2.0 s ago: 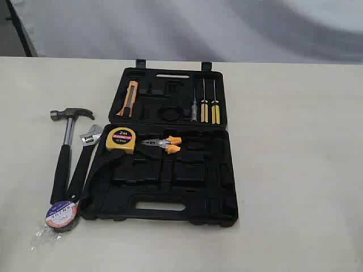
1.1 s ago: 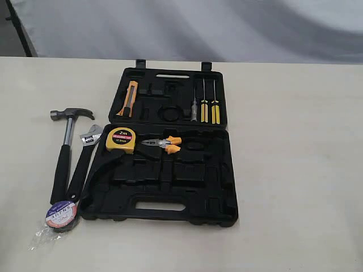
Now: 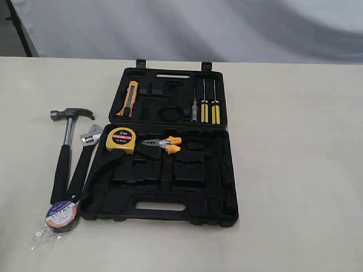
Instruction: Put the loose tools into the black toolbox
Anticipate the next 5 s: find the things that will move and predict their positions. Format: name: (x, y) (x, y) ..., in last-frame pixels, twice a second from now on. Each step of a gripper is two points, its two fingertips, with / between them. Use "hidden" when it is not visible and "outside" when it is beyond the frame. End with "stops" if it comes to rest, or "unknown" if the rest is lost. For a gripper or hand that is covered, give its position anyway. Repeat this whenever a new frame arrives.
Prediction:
roll of electrical tape: (61, 216) (61, 216) (61, 216) (61, 216) (61, 216) (61, 216) hidden hidden hidden (163, 100) (169, 110)
robot's right gripper: outside outside (222, 142)/(222, 142) (90, 160)/(111, 150) (41, 193)/(79, 164) (40, 213)/(73, 173) (43, 215)/(72, 175) (55, 216)/(74, 186) (40, 161)/(69, 136) (152, 81)/(175, 73) (159, 97)/(181, 90)

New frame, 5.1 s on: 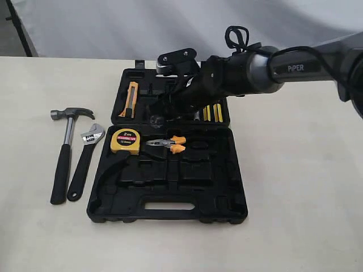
claw hammer with black grip: (65, 153) (65, 153) (65, 153) (65, 153) (65, 153) (65, 153) (65, 153) (64, 154) (60, 158) (55, 162) (54, 173)
adjustable wrench: (85, 160) (85, 160) (85, 160) (85, 160) (85, 160) (85, 160) (85, 160) (86, 159) (89, 157) (92, 155) (94, 153)
robot's right gripper: (162, 97)/(183, 91) (166, 96)/(187, 91) (159, 95)/(192, 87) (165, 68)/(182, 65) (173, 97)/(174, 97) (172, 91)/(173, 91) (138, 65)/(147, 63) (60, 121)/(92, 106) (45, 144)/(74, 127) (43, 150)/(55, 140) (44, 161)/(56, 152)

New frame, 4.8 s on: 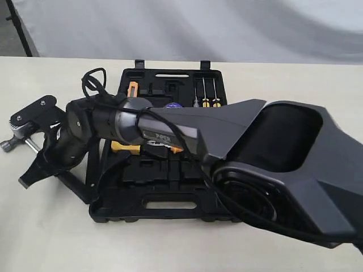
claw hammer with black grip: (52, 164) (60, 192) (77, 242) (79, 245) (82, 244) (82, 244) (82, 244) (104, 232) (114, 222) (100, 221) (94, 221)
robot's right gripper: (44, 156)/(55, 147) (61, 189)/(73, 178) (75, 239)/(85, 227) (81, 242)/(90, 229) (63, 249)/(89, 215) (25, 218)/(54, 186) (22, 225)/(47, 194) (36, 214)/(44, 203) (100, 157)/(100, 156) (73, 182)/(78, 176) (67, 204)/(90, 170)

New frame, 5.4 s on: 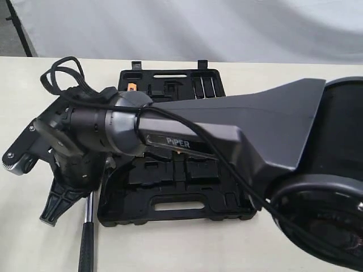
roll of electrical tape: hidden (174, 112) (174, 112) (176, 110) (177, 108) hidden (179, 106) hidden (179, 106) stops
claw hammer with black grip: (88, 220) (94, 220) (95, 220) (101, 218) (105, 216) (106, 215) (106, 214) (119, 194) (118, 205) (110, 222) (106, 228)
black toolbox: (175, 150) (175, 150) (176, 150) (179, 147) (181, 145) (183, 144) (185, 142) stops
robot's right gripper: (78, 183)/(82, 178) (65, 198)/(67, 196) (75, 187)/(99, 162) (85, 179)/(87, 177) (70, 187)/(70, 187) (83, 172)/(99, 159) (85, 183)/(94, 177) (70, 151)/(78, 143) (68, 211)/(71, 200) (74, 222)/(75, 211) (71, 229)/(72, 218)

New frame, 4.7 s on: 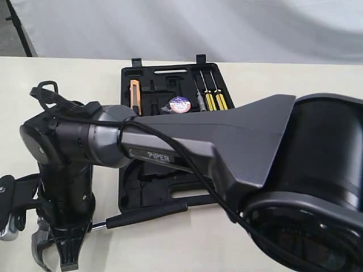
claw hammer with black grip: (109, 223) (106, 224) (125, 195) (178, 159) (188, 180) (188, 178) (188, 178) (162, 149) (186, 162) (187, 176) (190, 181)
robot's right gripper: (71, 226)/(72, 216) (69, 228)/(71, 217) (85, 179)/(88, 168) (142, 158)/(144, 149) (155, 170)/(156, 161) (146, 177)/(154, 129) (146, 188)/(154, 146) (124, 126)/(126, 119) (160, 131)/(164, 131) (178, 136)/(185, 138) (166, 120)/(191, 121)

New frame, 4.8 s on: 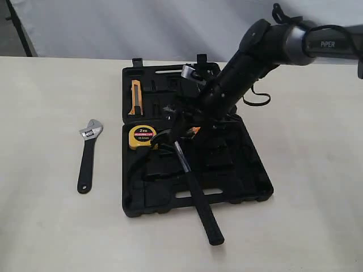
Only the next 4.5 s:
claw hammer with black grip: (191, 181) (190, 181) (190, 181) (191, 180) (191, 180) (193, 174) (195, 167) (196, 163) (196, 161) (190, 160)
robot's right gripper: (170, 125)/(194, 129) (171, 141)/(198, 136) (184, 152)/(189, 151) (180, 153)/(193, 151) (186, 156)/(200, 152) (179, 160)/(196, 154) (184, 168)/(198, 163) (185, 137)/(193, 133) (188, 152)/(193, 143) (191, 143)/(194, 132)

